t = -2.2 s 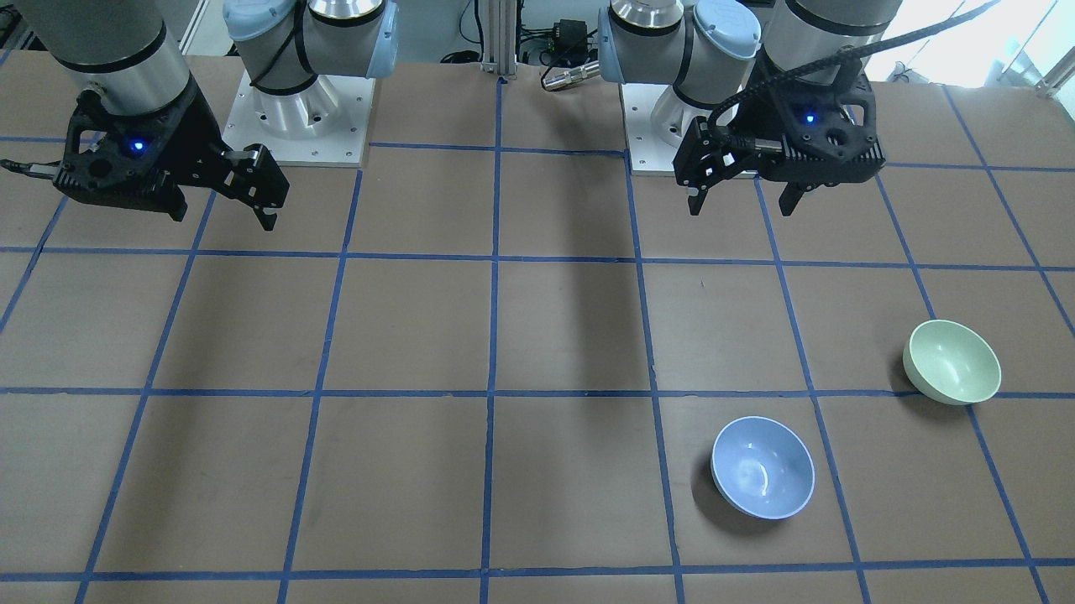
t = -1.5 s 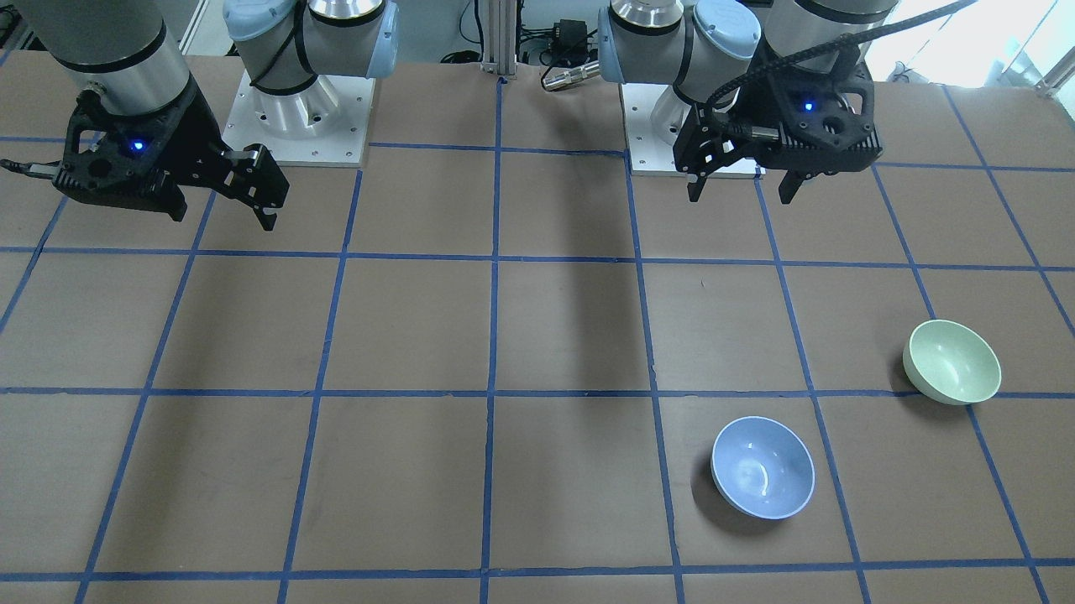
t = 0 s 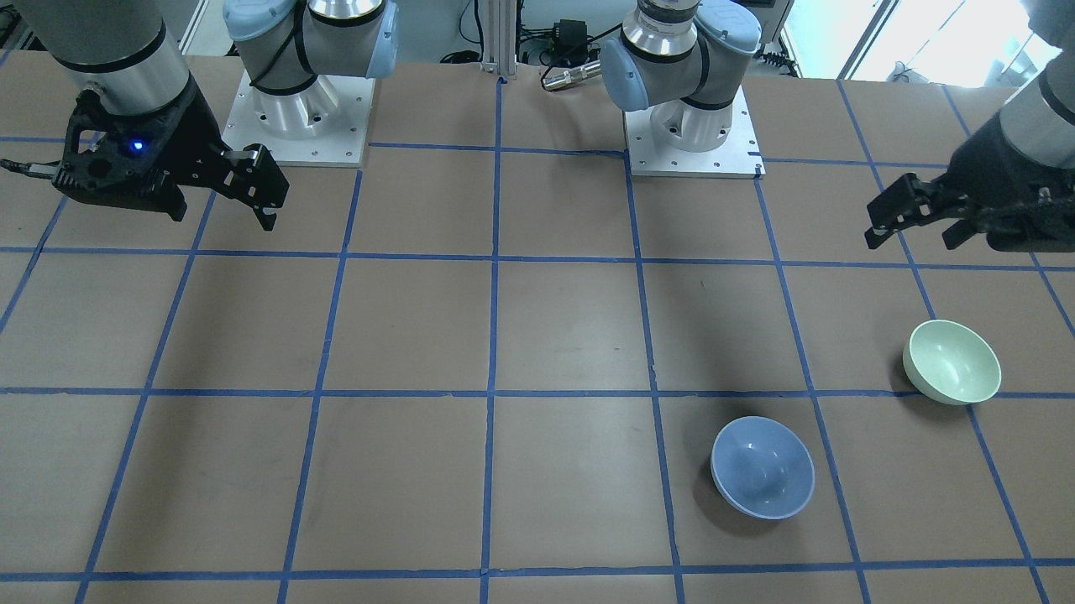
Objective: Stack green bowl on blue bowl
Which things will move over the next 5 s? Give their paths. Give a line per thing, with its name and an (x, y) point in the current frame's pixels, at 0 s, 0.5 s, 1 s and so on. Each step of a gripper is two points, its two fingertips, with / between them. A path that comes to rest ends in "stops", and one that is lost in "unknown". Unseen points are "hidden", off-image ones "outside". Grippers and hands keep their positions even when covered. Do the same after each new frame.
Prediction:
robot's left gripper: (940, 244)/(869, 244) (1007, 280)/(945, 281) (1039, 323)/(981, 320) (1036, 348)/(982, 342) (1022, 368)/(969, 357) (1002, 376)/(953, 364) (989, 374)/(944, 365) (979, 373)/(944, 366) (961, 371)/(952, 369) (963, 364)/(957, 363) (967, 356)/(962, 355)

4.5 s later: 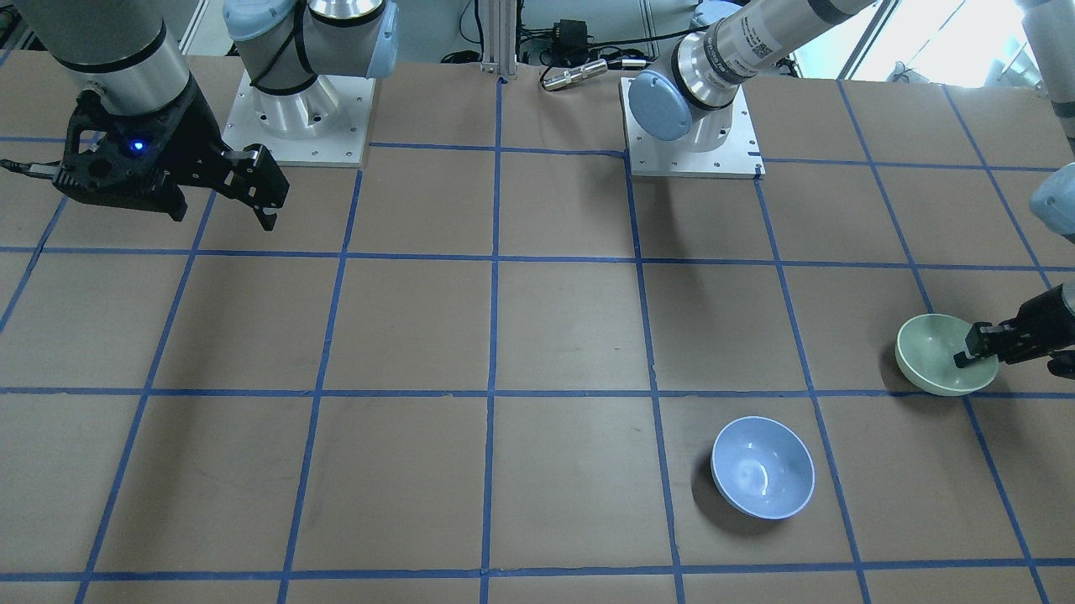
green bowl: (946, 354) (950, 344) (942, 347) (915, 374) (888, 400) (856, 423) (824, 443) (812, 449) (799, 455) (788, 458) (776, 461)
robot's left gripper: (963, 365)/(956, 363) (966, 357)/(962, 356) (976, 346)/(971, 345) (955, 369)/(951, 369) (910, 402)/(905, 402) (872, 423)/(868, 423) (836, 443)/(832, 443) (820, 454)/(816, 454) (816, 453)/(812, 454) (817, 451)/(813, 452) (832, 448)/(804, 451)

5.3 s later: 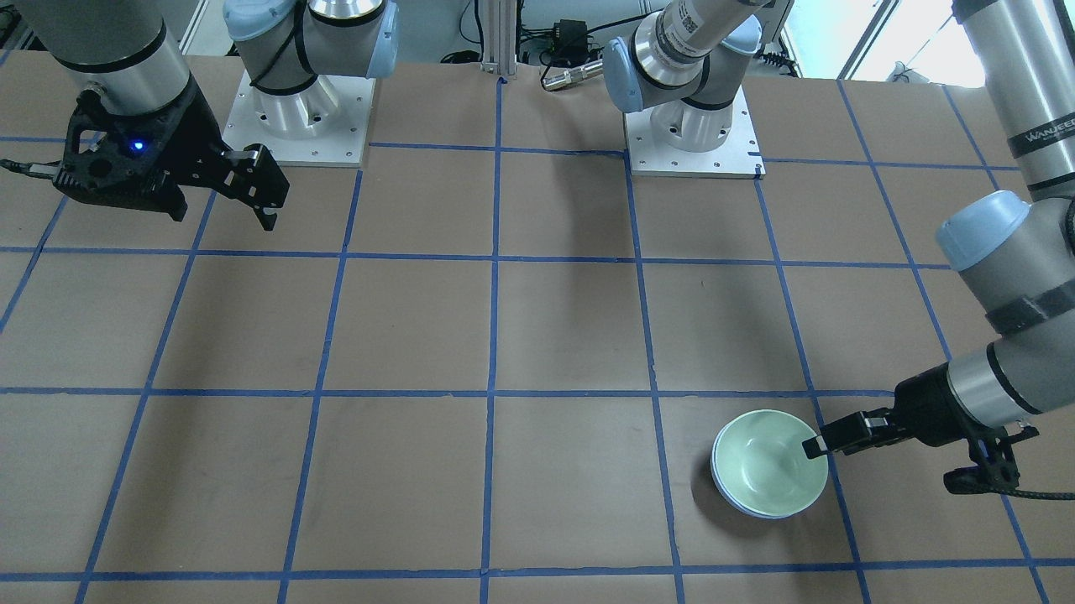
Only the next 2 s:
robot's left gripper: (839, 447)/(805, 450) (859, 424)/(812, 428) (853, 357)/(781, 358) (802, 267)/(720, 264) (786, 199)/(703, 193)

